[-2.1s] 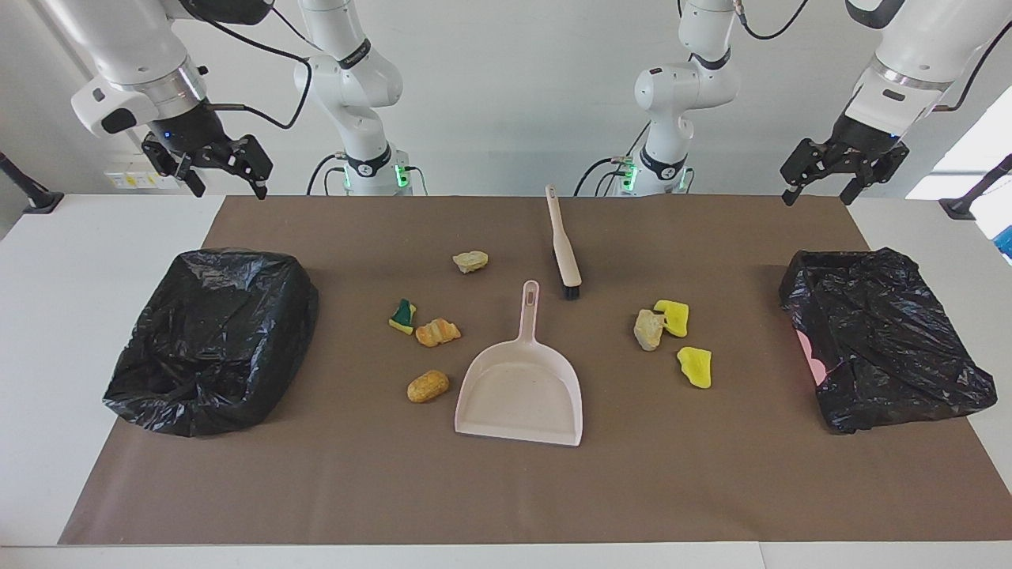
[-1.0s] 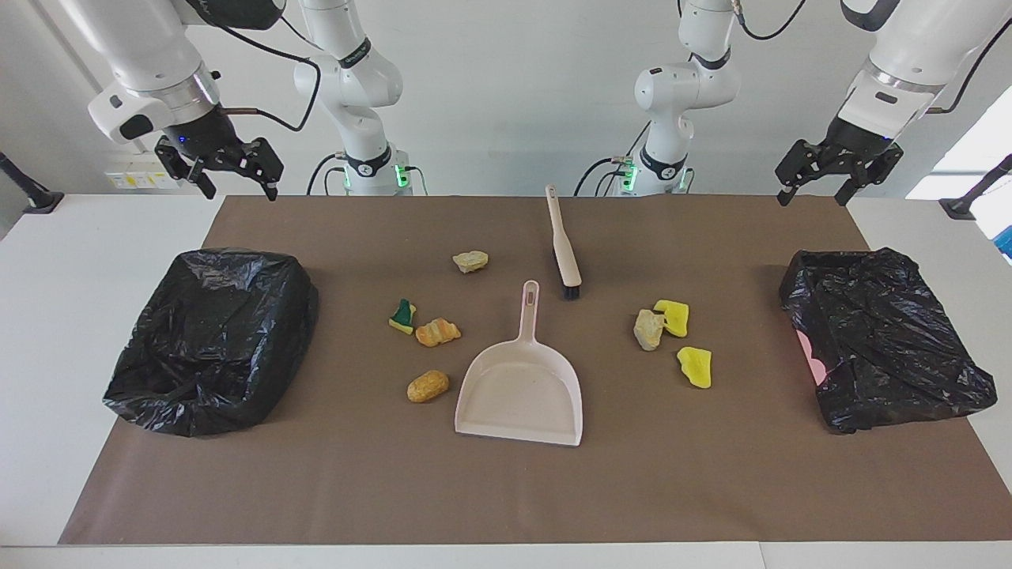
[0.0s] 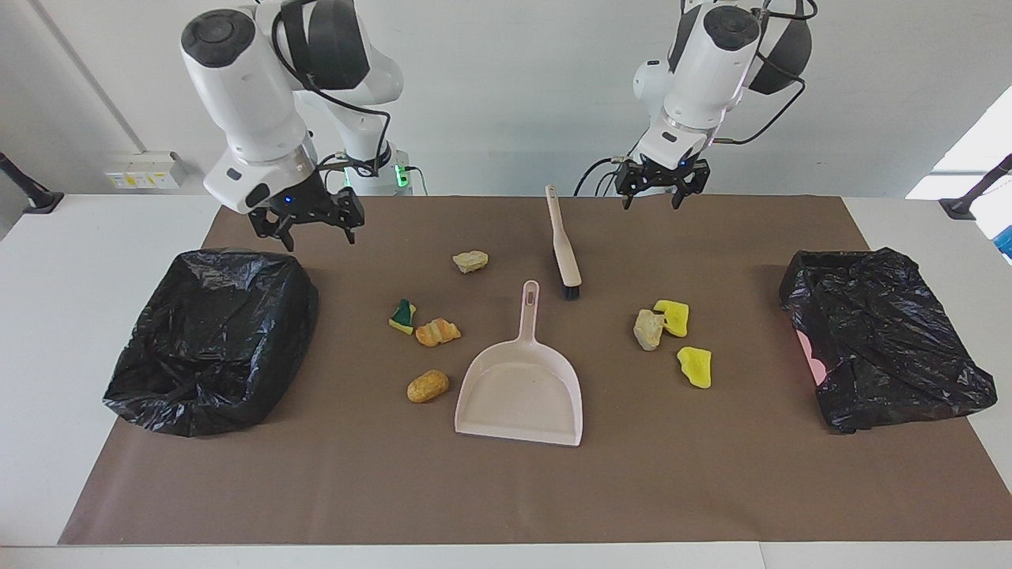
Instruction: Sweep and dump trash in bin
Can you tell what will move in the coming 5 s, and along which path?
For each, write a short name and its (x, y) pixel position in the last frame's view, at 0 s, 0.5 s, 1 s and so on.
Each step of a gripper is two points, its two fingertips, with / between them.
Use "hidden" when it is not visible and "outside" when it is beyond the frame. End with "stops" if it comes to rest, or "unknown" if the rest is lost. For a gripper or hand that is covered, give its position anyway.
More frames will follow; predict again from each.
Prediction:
beige dustpan: (520, 381) (520, 381) (520, 381) (520, 381) (520, 381) (521, 380) (527, 373) (540, 350) (532, 321) (517, 305) (520, 307)
beige hand brush with black bristles: (563, 247) (563, 247) (563, 247) (563, 247) (564, 246) (577, 244) (635, 243) (708, 259) (733, 277) (700, 294) (656, 299)
beige bread chunk: (648, 329) (648, 329) (648, 329) (648, 329) (648, 329) (648, 329) (648, 329) (648, 329) (648, 329) (647, 329) (618, 333)
notched yellow and green sponge piece: (672, 316) (672, 316) (672, 316) (672, 316) (672, 316) (672, 316) (672, 316) (672, 316) (672, 316) (670, 316) (633, 317)
robot's left gripper: (628, 206)/(674, 206) (580, 210)/(621, 208) (545, 211)/(582, 210) (538, 220)/(572, 218) (551, 222)/(560, 221) (563, 216)/(573, 216) (622, 202)/(633, 201) (686, 228)/(697, 225) (716, 246)/(726, 243) (680, 264)/(690, 262) (638, 273)/(649, 272)
robot's right gripper: (293, 247)/(349, 240) (361, 297)/(414, 291) (427, 311)/(476, 307) (484, 318)/(530, 319) (504, 321)/(544, 321) (508, 321)/(540, 321) (517, 321)/(531, 321) (506, 289)/(520, 285) (477, 285)/(485, 274) (463, 287)/(467, 275) (469, 294)/(472, 282)

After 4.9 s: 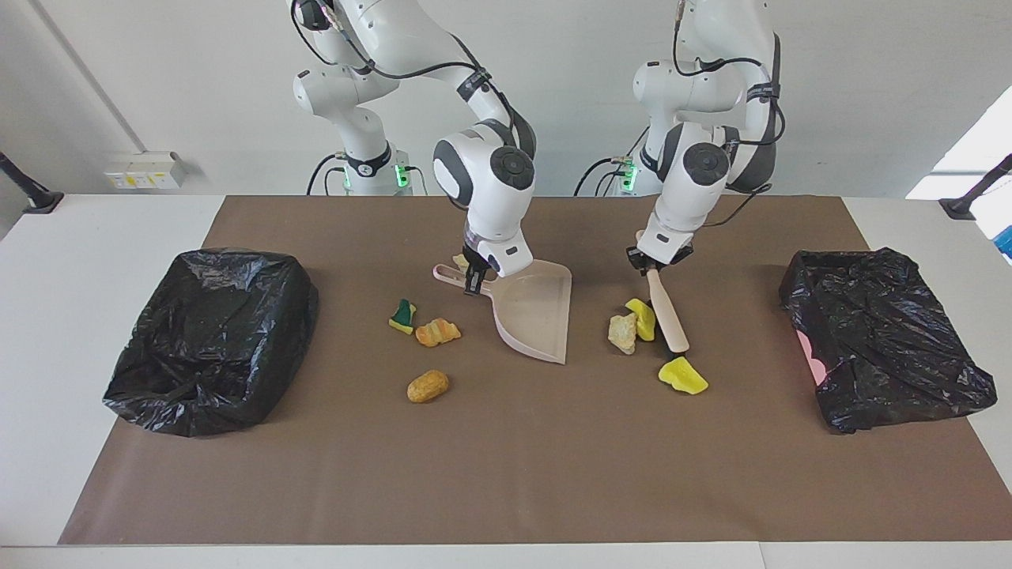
beige dustpan: (520, 307) (520, 307) (520, 307) (520, 307) (520, 307) (520, 307) (520, 307) (520, 307) (518, 307) (503, 309) (451, 301)
beige hand brush with black bristles: (664, 300) (599, 290) (583, 281) (635, 306) (723, 349) (720, 359) (656, 339) (586, 305) (572, 285) (618, 266) (615, 255)
beige bread chunk: (623, 332) (578, 342) (549, 335) (539, 332) (539, 332) (539, 332) (539, 332) (539, 332) (533, 331) (519, 333) (471, 327)
notched yellow and green sponge piece: (640, 318) (576, 312) (543, 307) (533, 305) (533, 305) (533, 305) (533, 305) (532, 305) (520, 309) (503, 311) (451, 305)
yellow sponge piece: (683, 375) (683, 375) (683, 375) (683, 375) (683, 375) (683, 375) (624, 348) (559, 307) (540, 295) (533, 300) (483, 290)
robot's left gripper: (644, 273)/(654, 272) (584, 261)/(595, 261) (558, 249)/(569, 250) (627, 256)/(639, 256) (724, 309)/(737, 309) (712, 320)/(725, 321) (652, 301)/(664, 302) (583, 264)/(594, 267) (561, 251)/(572, 252) (609, 227)/(622, 228) (599, 218)/(611, 217)
robot's right gripper: (469, 293)/(472, 282) (470, 294)/(473, 283) (470, 294)/(473, 283) (470, 294)/(473, 283) (470, 294)/(473, 283) (470, 294)/(473, 283) (470, 294)/(473, 283) (470, 294)/(473, 283) (469, 294)/(472, 283) (451, 299)/(453, 287) (391, 301)/(392, 287)

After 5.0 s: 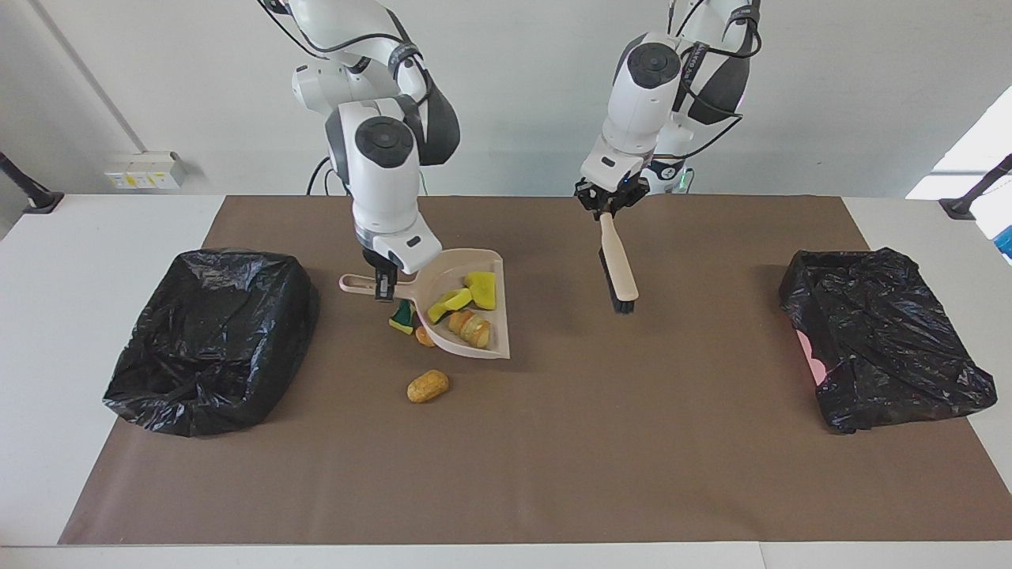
beige dustpan: (449, 300) (349, 297) (225, 288) (151, 294) (138, 295) (130, 286) (123, 272) (117, 266) (162, 275) (243, 296) (321, 321)
beige hand brush with black bristles: (615, 254) (568, 251) (540, 250) (534, 251) stops
beige bread chunk: (470, 327) (370, 324) (241, 319) (172, 326) (168, 326) (188, 320) (225, 312) (243, 306) (247, 305) hidden (247, 305)
notched yellow and green sponge piece: (449, 305) (349, 301) (223, 293) (155, 296) (155, 296) (180, 289) (218, 281) (228, 273) hidden hidden (229, 272)
yellow sponge piece: (481, 289) (387, 283) (267, 278) (202, 286) (197, 290) (200, 295) (202, 304) (209, 303) hidden hidden (210, 302)
robot's left gripper: (598, 218)/(609, 217) (552, 221)/(563, 220) (526, 219)/(537, 219) (523, 220)/(533, 220) (525, 221)/(535, 222) (526, 225)/(536, 225) (527, 226)/(537, 227) (527, 234)/(560, 235) (580, 258)/(620, 256) (664, 264)/(708, 263) (732, 257)/(780, 255)
robot's right gripper: (387, 300)/(388, 287) (276, 299)/(279, 284) (145, 277)/(152, 262) (65, 272)/(75, 258) (55, 279)/(61, 264) (43, 273)/(48, 258) (37, 251)/(41, 236) (30, 241)/(33, 226) (72, 252)/(79, 238) (161, 264)/(173, 253) (256, 278)/(270, 268)

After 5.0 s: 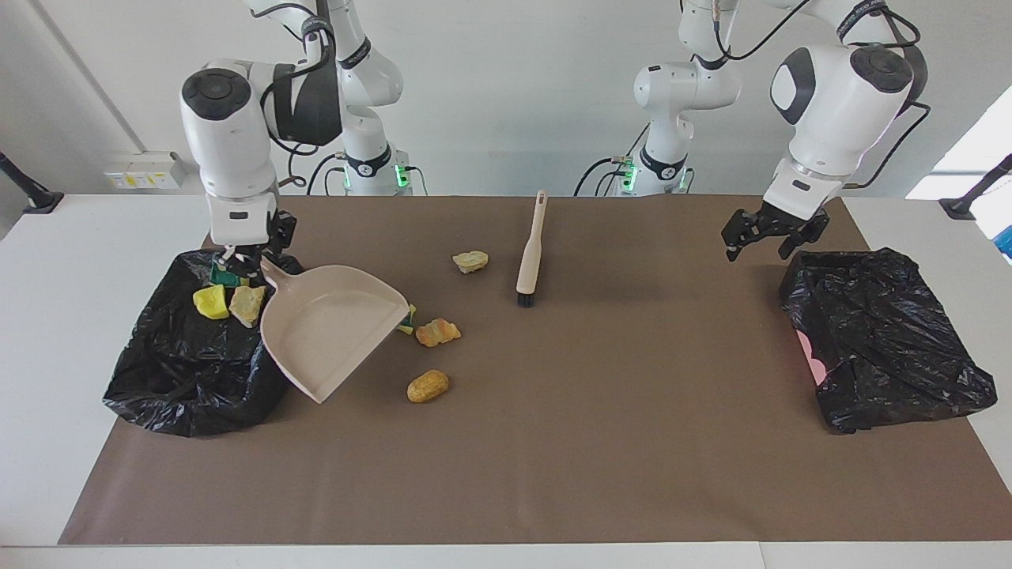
beige dustpan: (324, 322) (398, 347) (460, 359) (512, 373) (521, 386) stops
robot's left gripper: (734, 258)/(782, 255) (765, 238)/(820, 236) (774, 231)/(829, 228) (780, 223)/(833, 220) (782, 192)/(837, 189) (784, 188)/(839, 185) (775, 204)/(831, 202) (677, 285)/(729, 283) (574, 315)/(622, 314) (520, 317)/(565, 319) (506, 315)/(548, 318)
robot's right gripper: (260, 279)/(274, 269) (349, 296)/(363, 288) (439, 297)/(454, 293) (505, 309)/(519, 309) (512, 325)/(540, 326) (481, 282)/(526, 285) (497, 234)/(537, 235) (503, 216)/(541, 220) (514, 228)/(549, 231) (524, 231)/(548, 233) (533, 233)/(543, 234)

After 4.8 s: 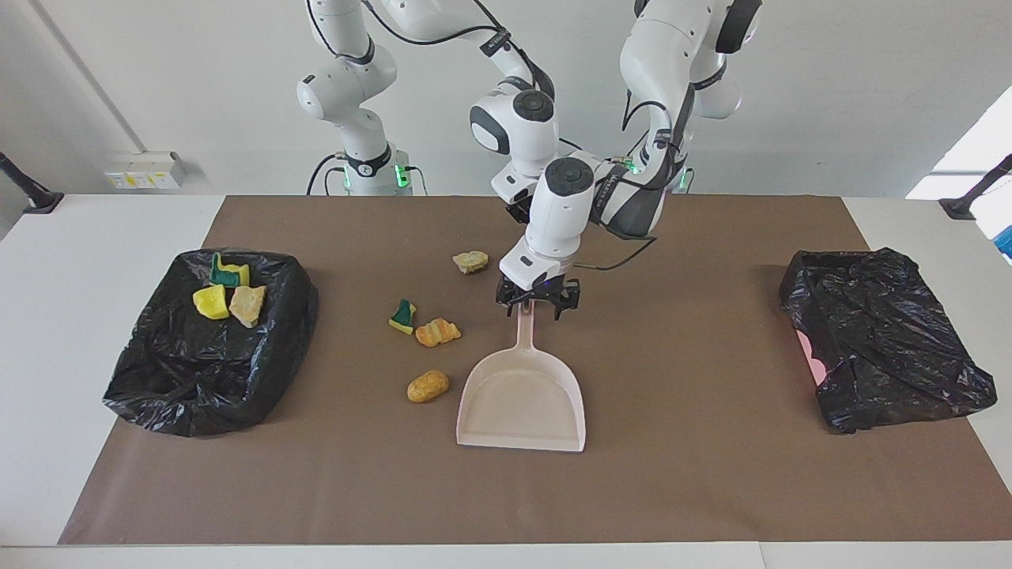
beige dustpan: (522, 389) (522, 389) (525, 392) (540, 396) (576, 371) (577, 328) (563, 323) (558, 325) (558, 326) (558, 330) (559, 321)
beige hand brush with black bristles: (531, 254) (529, 253) (482, 239) (419, 247) (373, 276) (387, 286) (427, 286) (487, 282) (503, 264) (479, 236) (469, 224)
green-topped sponge wedge: (403, 316) (403, 316) (403, 316) (403, 316) (403, 316) (403, 316) (447, 321) (530, 346) (555, 341) (555, 346) (554, 336)
small croissant: (438, 332) (438, 332) (438, 332) (438, 332) (438, 332) (438, 332) (457, 340) (474, 353) stops
robot's left gripper: (512, 314)/(555, 317) (510, 319)/(552, 322) (522, 324)/(540, 325) (559, 330)/(574, 334) (622, 307)/(635, 316) (641, 284)/(648, 296) (620, 285)/(626, 297) stops
robot's right gripper: (533, 233)/(543, 234) (530, 229)/(540, 230) (488, 206)/(498, 209) (430, 213)/(440, 217) (383, 242)/(393, 246) (391, 256)/(401, 259) (424, 254)/(434, 254) (481, 255)/(492, 254) (489, 235)/(500, 233) (474, 202)/(485, 202) (475, 175)/(485, 178)

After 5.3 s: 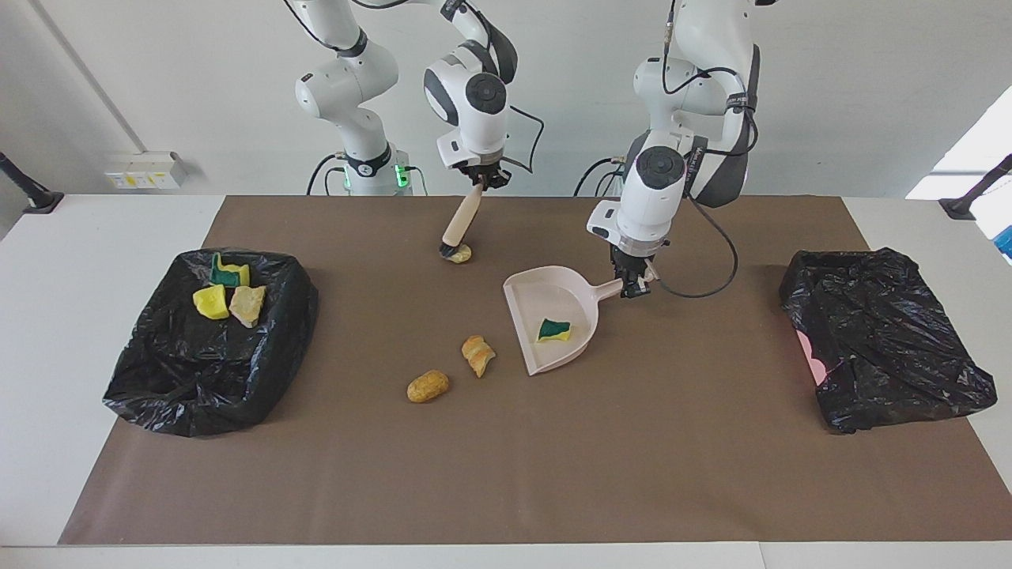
beige hand brush with black bristles: (463, 215) (455, 260) (441, 291) (399, 318) (383, 341) (427, 339) (491, 316) (509, 308) (477, 329) (461, 356) (487, 360)
green-topped sponge wedge: (553, 330) (546, 314) (547, 319) (554, 332) (560, 338) (561, 340) (568, 340) (576, 340) stops
small croissant: (478, 356) (478, 356) (478, 356) (478, 356) (478, 356) (487, 351) (526, 337) (553, 327) stops
small pale yellow food scrap: (457, 253) (446, 293) (444, 323) (446, 332) (446, 332) (463, 326) (513, 306) (543, 296) stops
brown potato: (427, 386) (427, 386) (427, 386) (427, 386) (432, 385) (462, 380) (498, 376) (504, 376) (504, 376) (511, 372) (520, 367)
robot's right gripper: (476, 184)/(485, 188) (470, 226)/(479, 229) (456, 265)/(467, 269) (398, 283)/(410, 283) (360, 312)/(371, 310) (411, 309)/(422, 306) (468, 288)/(479, 284) (507, 269)/(516, 264) (451, 295)/(462, 292) (431, 333)/(443, 329) (485, 314)/(495, 310)

